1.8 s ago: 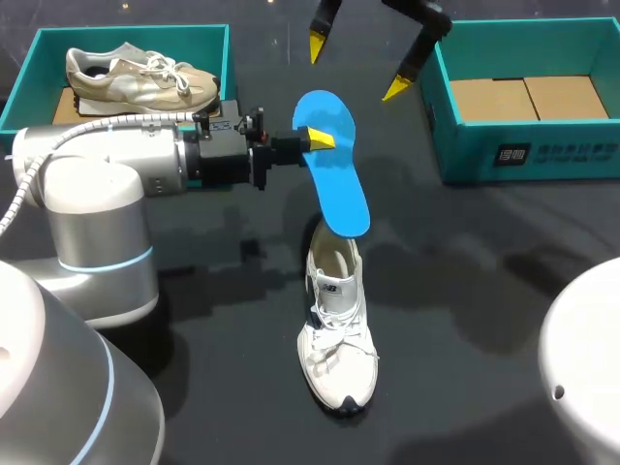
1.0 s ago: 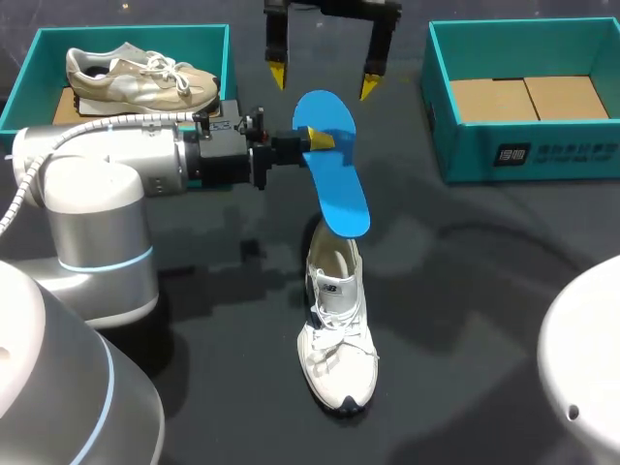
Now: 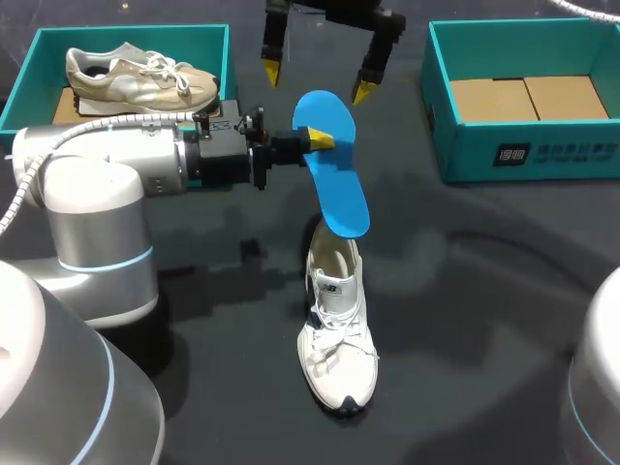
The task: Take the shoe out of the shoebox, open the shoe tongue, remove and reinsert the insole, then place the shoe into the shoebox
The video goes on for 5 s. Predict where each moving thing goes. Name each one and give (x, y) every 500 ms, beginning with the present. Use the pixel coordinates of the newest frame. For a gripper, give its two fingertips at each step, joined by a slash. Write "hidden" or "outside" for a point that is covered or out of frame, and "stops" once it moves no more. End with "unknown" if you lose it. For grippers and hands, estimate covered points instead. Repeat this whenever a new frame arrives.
blue and black insole: (332, 162) (332, 162) (332, 162) (332, 162) (332, 162) (332, 162) (332, 161) (332, 160) (327, 149) (313, 123) (309, 115)
robot's left gripper: (332, 145)/(333, 143) (332, 145)/(333, 143) (332, 145)/(333, 143) (332, 145)/(333, 143) (332, 145)/(333, 143) (332, 145)/(333, 143) (332, 145)/(333, 143) (332, 145)/(333, 143) (328, 134)/(328, 132) (315, 117)/(315, 116) (312, 112)/(312, 113)
robot's right gripper: (275, 86)/(346, 102) (306, 77)/(370, 104) (331, 100)/(386, 132) (340, 111)/(380, 151) (349, 128)/(375, 172) (368, 137)/(382, 182) (376, 141)/(386, 183) stops

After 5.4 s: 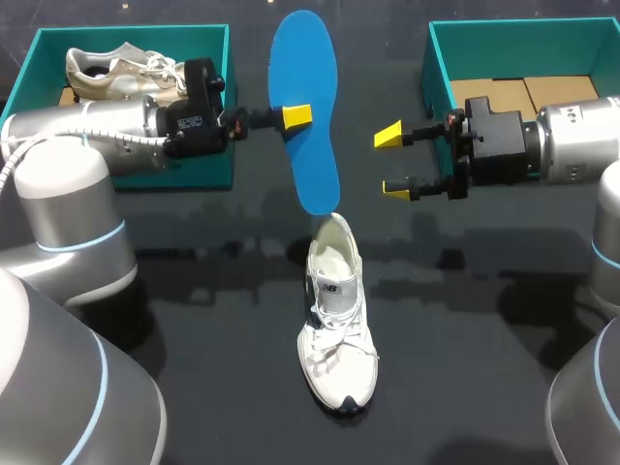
blue and black insole: (306, 108) (296, 108) (286, 108) (283, 116) (280, 123) (279, 130) (288, 139) (301, 143) (316, 143) (323, 144) (327, 145)
robot's left gripper: (310, 111)/(310, 112) (299, 116)/(299, 118) (290, 120)/(290, 124) (287, 129)/(287, 133) (285, 129)/(285, 133) (279, 127)/(279, 130) (289, 134)/(289, 137) (301, 138)/(300, 140) (316, 139)/(316, 141) (327, 139)/(327, 142) (331, 138)/(330, 141)
robot's right gripper: (374, 144)/(382, 185) (374, 144)/(382, 185) (374, 144)/(382, 184) (374, 144)/(381, 184) (374, 144)/(381, 184) (374, 144)/(381, 184) (372, 144)/(381, 184) (354, 145)/(362, 184) (336, 147)/(342, 170) (333, 152)/(336, 165) (330, 157)/(332, 165)

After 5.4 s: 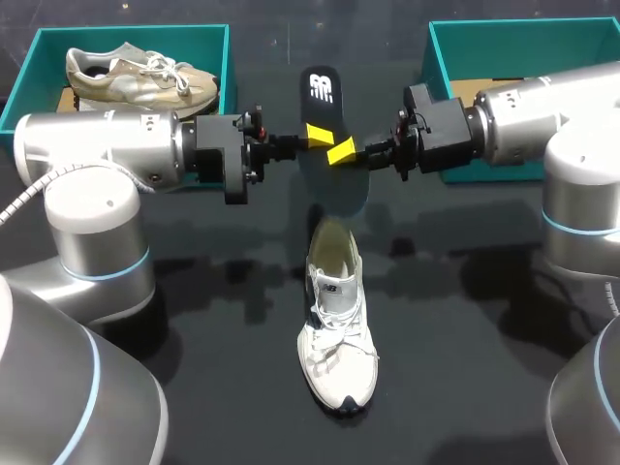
blue and black insole: (331, 146) (338, 149) (352, 151) (364, 144) (377, 135) (375, 134) (361, 146) (357, 151) (353, 155) (349, 160) (343, 165)
robot's left gripper: (332, 142)/(332, 144) (327, 140)/(326, 149) (287, 139)/(272, 185) (274, 135)/(253, 186) (256, 156)/(232, 211) (254, 181)/(233, 236) (254, 192)/(231, 242) (267, 218)/(257, 265) (277, 224)/(267, 271) (285, 227)/(274, 273) (288, 229)/(277, 275)
robot's right gripper: (327, 160)/(328, 166) (325, 162)/(326, 164) (348, 165)/(348, 167) (352, 164)/(353, 166) (375, 156)/(375, 158) (372, 157)/(372, 158) (357, 170)/(358, 171) (355, 183)/(355, 183) (349, 181)/(349, 182) (339, 190)/(339, 190) (337, 194)/(338, 194)

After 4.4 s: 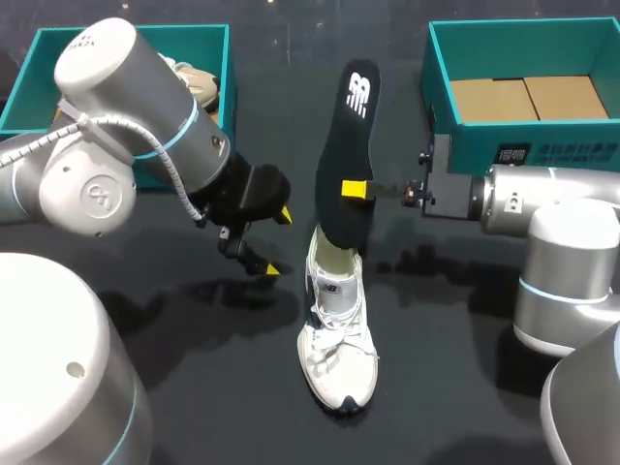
blue and black insole: (350, 159) (344, 164) (339, 170) (341, 171) (342, 171) (343, 169) (342, 171) (340, 174) (337, 180) (334, 187) (333, 203)
robot's left gripper: (284, 226)/(274, 272) (286, 228)/(276, 273) (292, 230)/(283, 275) (300, 233)/(291, 276) stops
robot's right gripper: (342, 188)/(342, 188) (337, 191)/(338, 191) (332, 200)/(332, 200) (333, 202)/(334, 201) (334, 203)/(335, 202) (334, 201)/(335, 201) (333, 201)/(334, 201) (333, 207)/(333, 206) (331, 213)/(331, 212) (328, 220)/(328, 219) (328, 238)/(328, 237)

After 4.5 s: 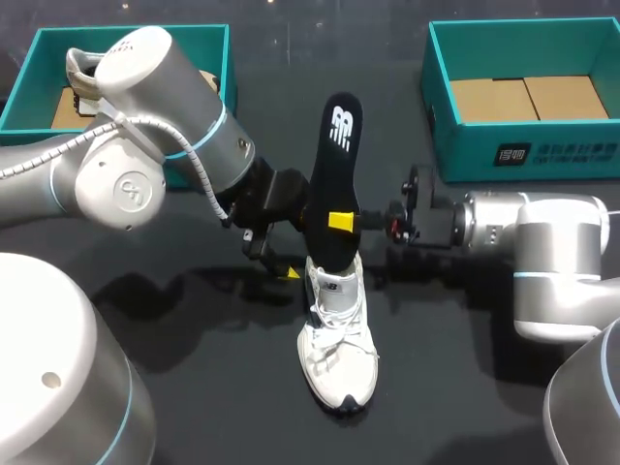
blue and black insole: (334, 187) (333, 203) (331, 219) (331, 229) (332, 225) (331, 221) (330, 220) (329, 220) (330, 224) (331, 234) (333, 248)
robot's right gripper: (328, 220)/(328, 219) (328, 238)/(328, 237) (327, 254)/(327, 253) (327, 262)/(327, 261) (328, 259)/(329, 258) (329, 254)/(329, 251) (328, 250)/(328, 247) (323, 239)/(322, 236) (322, 233)/(322, 232) (326, 247)/(326, 246) (328, 264)/(328, 263)

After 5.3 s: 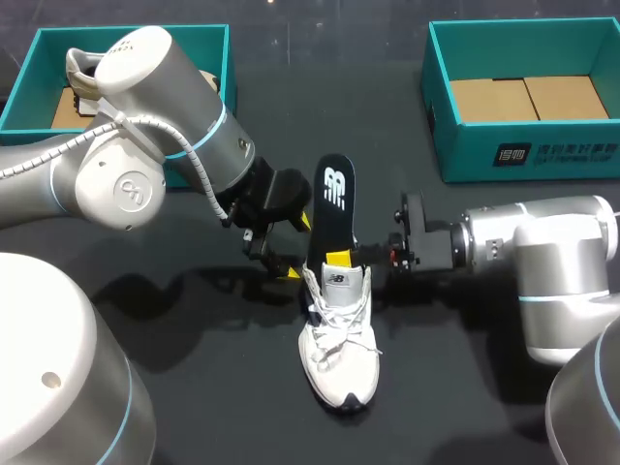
blue and black insole: (333, 246) (333, 246) (334, 255) (336, 265) (337, 269) (336, 275) (337, 283) (338, 291) (339, 299) (339, 305) (340, 310)
robot's right gripper: (326, 261)/(327, 259) (323, 239)/(323, 237) (325, 239)/(325, 238) (327, 262)/(327, 261) (322, 243)/(323, 241) (321, 241)/(321, 241) (321, 256)/(321, 254) (321, 230)/(321, 228) (324, 243)/(324, 243) (321, 244)/(322, 239) (328, 233)/(328, 233)

